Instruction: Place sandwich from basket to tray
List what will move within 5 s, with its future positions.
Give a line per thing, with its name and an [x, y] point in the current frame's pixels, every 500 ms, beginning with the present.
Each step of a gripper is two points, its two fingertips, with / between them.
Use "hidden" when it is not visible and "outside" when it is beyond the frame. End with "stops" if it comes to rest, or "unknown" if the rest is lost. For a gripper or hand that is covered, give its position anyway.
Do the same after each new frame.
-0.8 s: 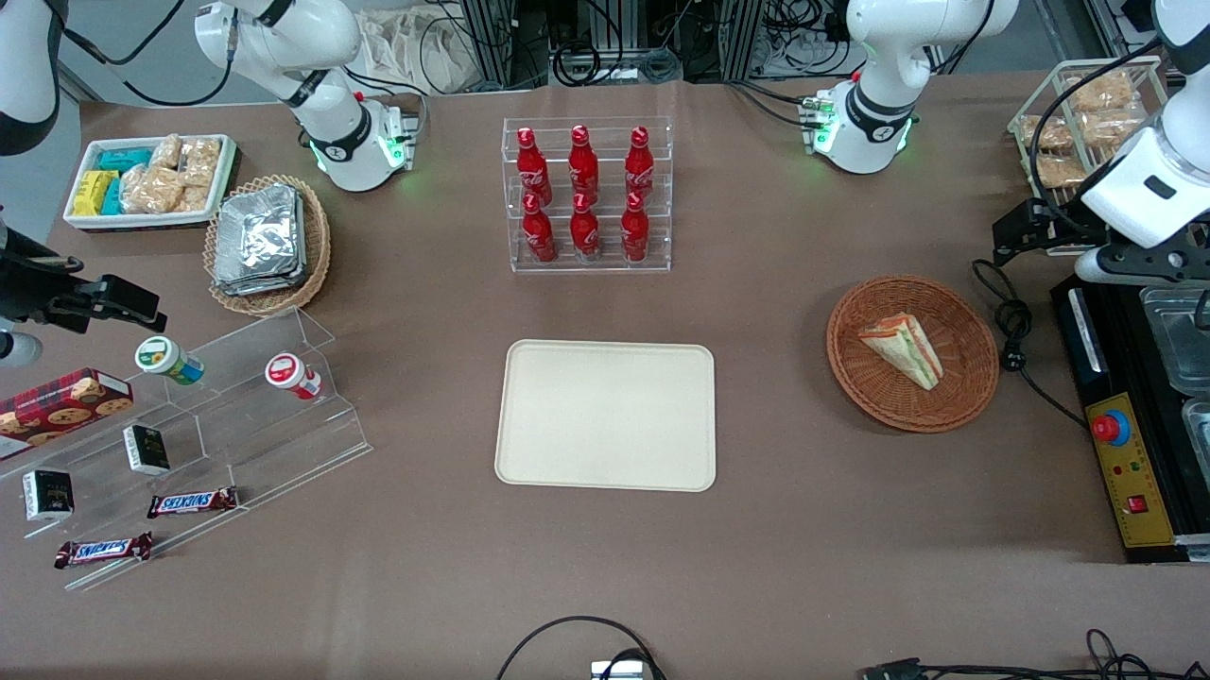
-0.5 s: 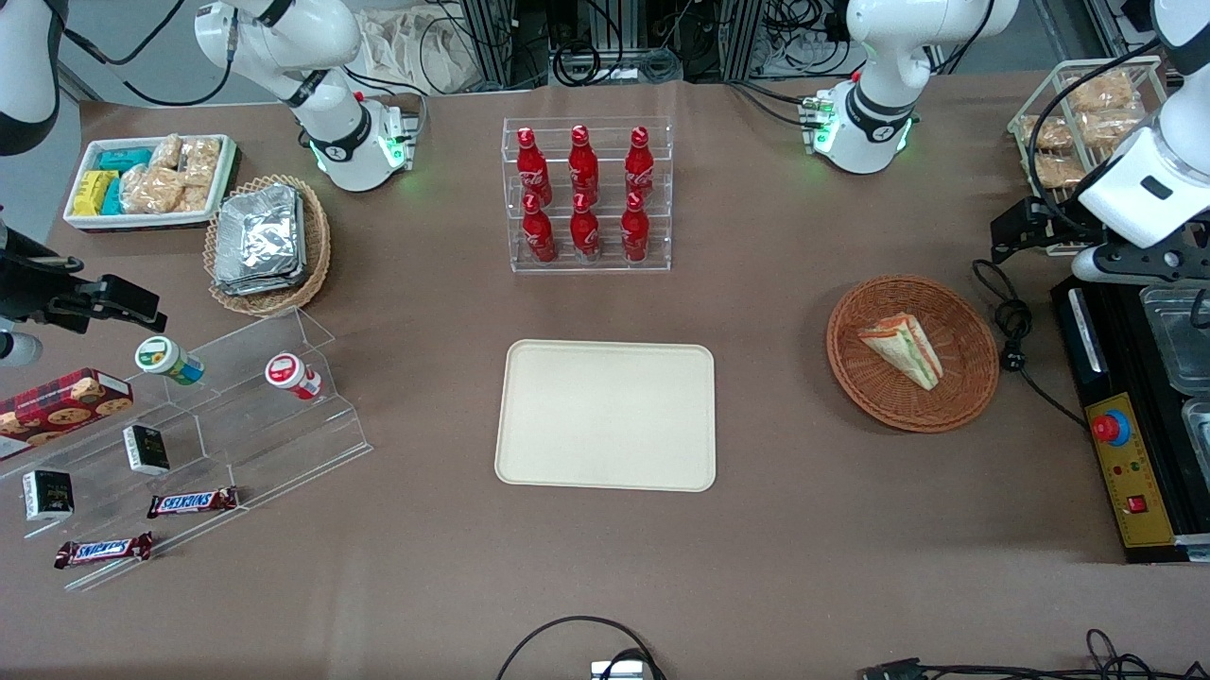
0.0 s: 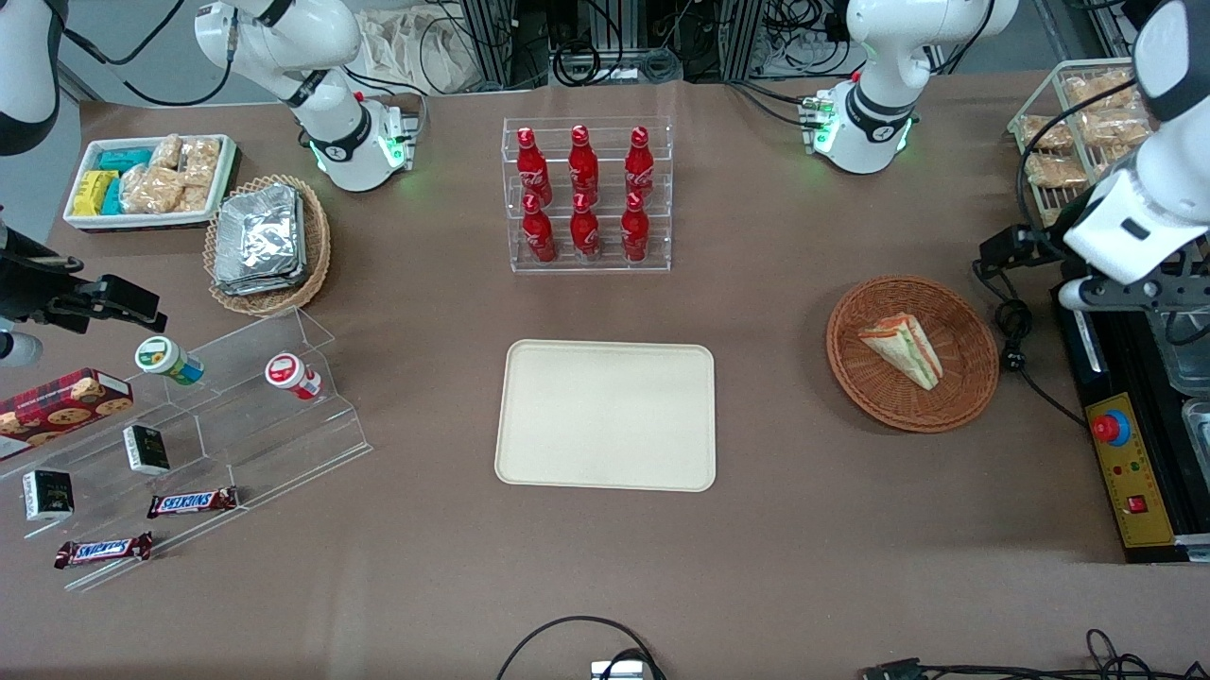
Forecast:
wrapped triangular sandwich: [904, 349] [904, 349] [904, 349] [904, 349] [904, 349] [904, 349] [904, 349] [898, 349] [867, 352] [790, 366] [710, 394]
gripper: [985, 273]/[1059, 272] [944, 314]/[1004, 300] [925, 325]/[976, 303] [907, 332]/[950, 308] [895, 343]/[933, 318] [884, 350]/[920, 325] [891, 346]/[906, 335] [892, 336]/[901, 331] [861, 332]/[871, 331] [793, 341]/[803, 342] [699, 370]/[708, 371]

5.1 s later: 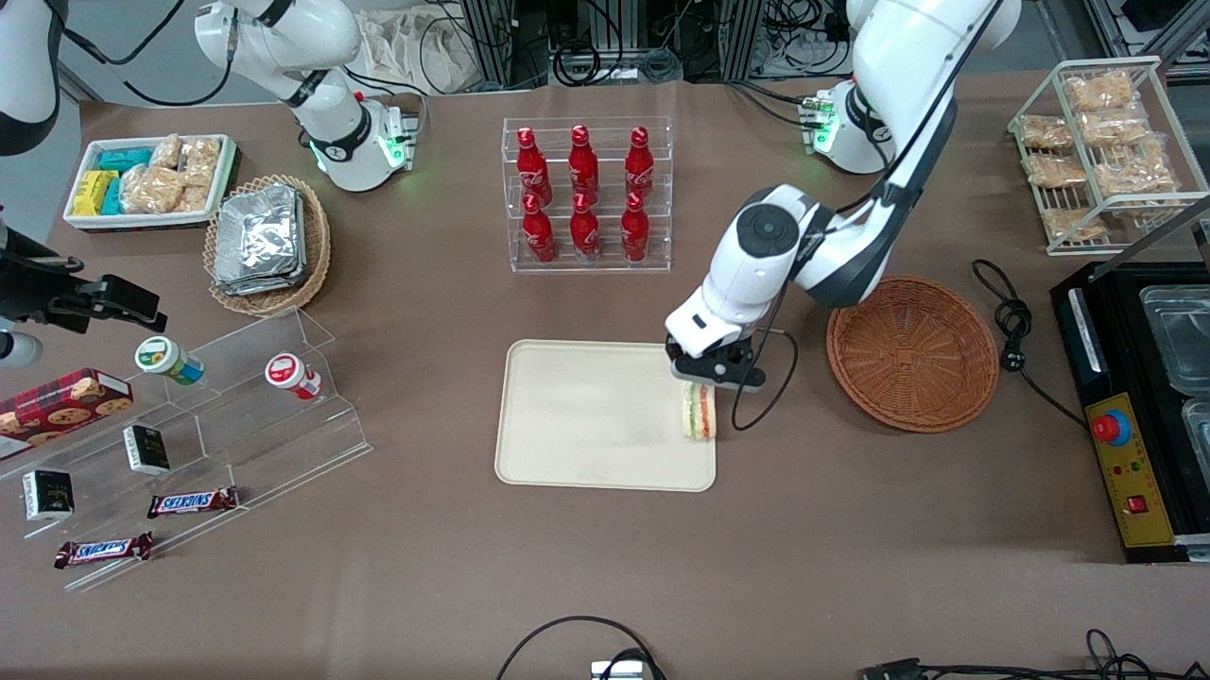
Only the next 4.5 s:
wrapped triangular sandwich: [698, 399] [676, 411] stops
gripper: [693, 375]/[702, 377] [668, 397]/[676, 399] [666, 390]/[675, 392] [653, 384]/[686, 390] [643, 384]/[693, 393] [678, 403]/[734, 404] [770, 413]/[831, 403] [840, 401]/[905, 390] [929, 365]/[1000, 359] [971, 302]/[1050, 305]

